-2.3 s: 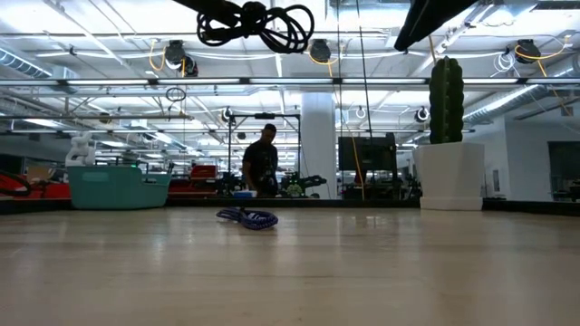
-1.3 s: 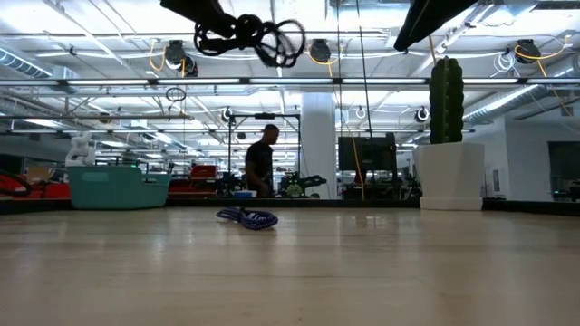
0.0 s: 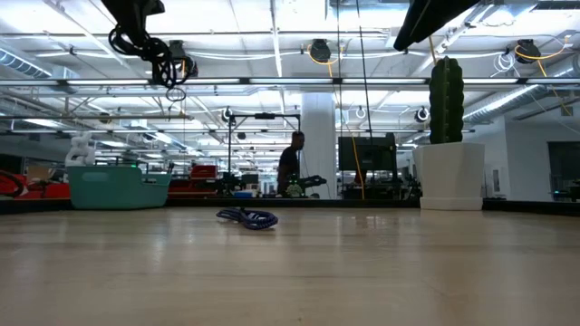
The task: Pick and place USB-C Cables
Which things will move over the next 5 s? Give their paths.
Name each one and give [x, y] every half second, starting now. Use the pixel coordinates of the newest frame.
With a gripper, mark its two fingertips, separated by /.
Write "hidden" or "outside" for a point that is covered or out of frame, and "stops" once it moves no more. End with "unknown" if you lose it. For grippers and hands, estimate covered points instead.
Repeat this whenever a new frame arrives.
black coiled cable: [149, 55] [152, 60] [160, 73] [163, 77] [154, 100] [144, 122] [139, 142] [136, 161] [135, 176] [134, 183] hidden
robot's left gripper: [142, 47]/[140, 47] [143, 54]/[142, 53] [151, 67]/[151, 67] [154, 72]/[154, 72] [153, 84]/[153, 84] [138, 106]/[139, 106] [130, 142]/[131, 142] [130, 161]/[131, 161] [132, 169]/[135, 170] stops

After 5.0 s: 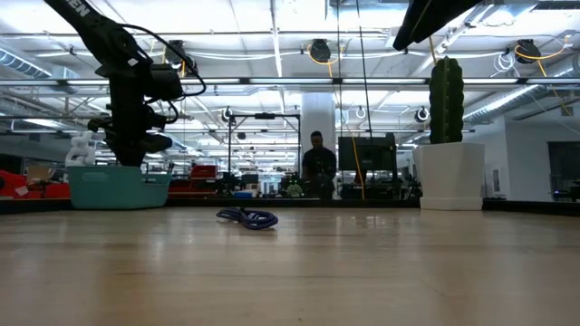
robot's left gripper: [131, 169]/[138, 172] [136, 169]/[145, 172] [163, 140]/[171, 145] [191, 85]/[196, 83] [206, 30]/[203, 23] [214, 3]/outside outside [263, 32]/[252, 25] [228, 79]/[215, 74] [238, 118]/[224, 117] [248, 203]/[231, 207]
robot's right gripper: [411, 42]/[398, 47] [411, 42]/[398, 47] [405, 37]/[393, 42] [403, 35]/[391, 41] [387, 28]/[378, 35] [387, 28]/[377, 34] [394, 34]/[382, 39] [409, 43]/[396, 49] [412, 42]/[398, 50] stops

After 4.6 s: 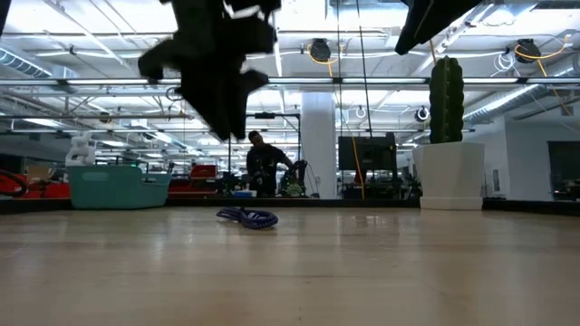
purple braided cable: [247, 218] [244, 217] [242, 217] [241, 216] [244, 215] [218, 196] [198, 145] [178, 94] [155, 52] [128, 39] [117, 33]
robot's left gripper: [243, 137]/[229, 137] [246, 219]/[229, 223] [240, 226]/[231, 229] [235, 228]/[232, 229] [236, 219]/[234, 220] [212, 201]/[208, 201] [178, 187]/[175, 187] [182, 112]/[179, 111] [152, 57]/[150, 56] [128, 45]/[126, 45] [117, 39]/[116, 38]

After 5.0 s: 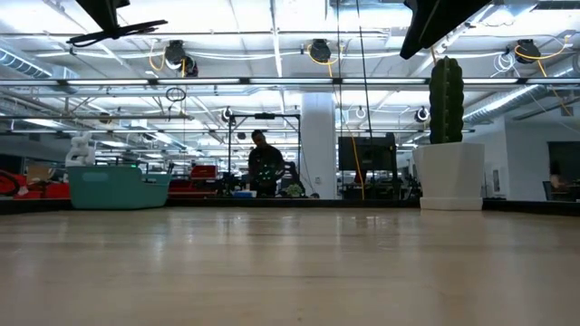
purple braided cable: [117, 33] [130, 51] [134, 71] [129, 88] [126, 113] [130, 147] [130, 165] hidden hidden hidden hidden
robot's left gripper: [117, 39]/[116, 38] [135, 52]/[135, 52] [132, 79]/[133, 80] [129, 85]/[131, 86] [126, 118]/[128, 118] [131, 150]/[133, 150] [129, 170]/[131, 170] [128, 171]/[140, 173] [189, 120]/[198, 118] [230, 56]/[235, 51] [269, 44]/[270, 37]
robot's right gripper: [418, 48]/[404, 55] [418, 48]/[404, 55] [418, 48]/[404, 55] [420, 50]/[406, 57] [420, 50]/[406, 57] [420, 50]/[406, 56] [420, 50]/[406, 57] [420, 50]/[406, 56] [414, 53]/[399, 58] [385, 34]/[378, 38] [423, 45]/[423, 46]

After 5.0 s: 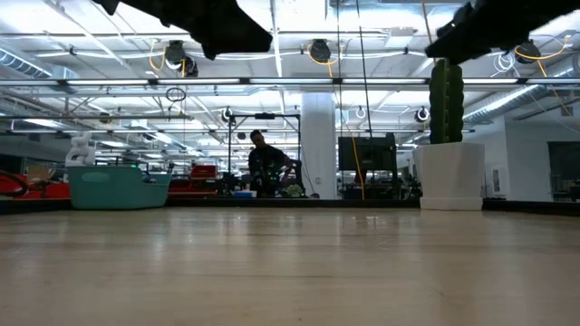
robot's left gripper: [269, 44]/[270, 37] [258, 79]/[258, 79] [211, 87]/[211, 86] [189, 93]/[189, 93] [188, 94]/[188, 93] [185, 87]/[185, 87] [177, 70]/[177, 69] [173, 73]/[173, 73] [170, 91]/[170, 91] [165, 80]/[165, 80] [151, 75]/[150, 75]
robot's right gripper: [423, 45]/[423, 46] [451, 52]/[451, 53] [445, 73]/[445, 73] [444, 86]/[444, 86] [446, 74]/[446, 74] [454, 68]/[454, 68] [469, 59]/[469, 59] [460, 73]/[460, 73] [454, 86]/[454, 86] stops

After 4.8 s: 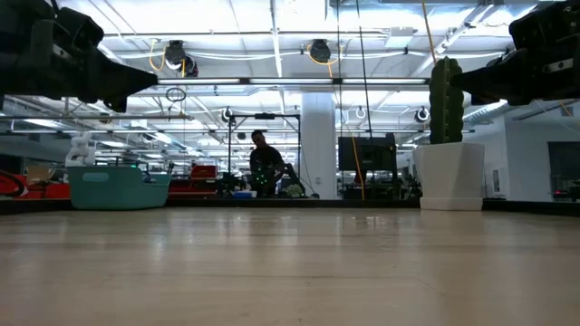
robot's left gripper: [156, 76]/[156, 76] [144, 82]/[144, 81] [138, 84]/[138, 84] [133, 82]/[133, 82] stops

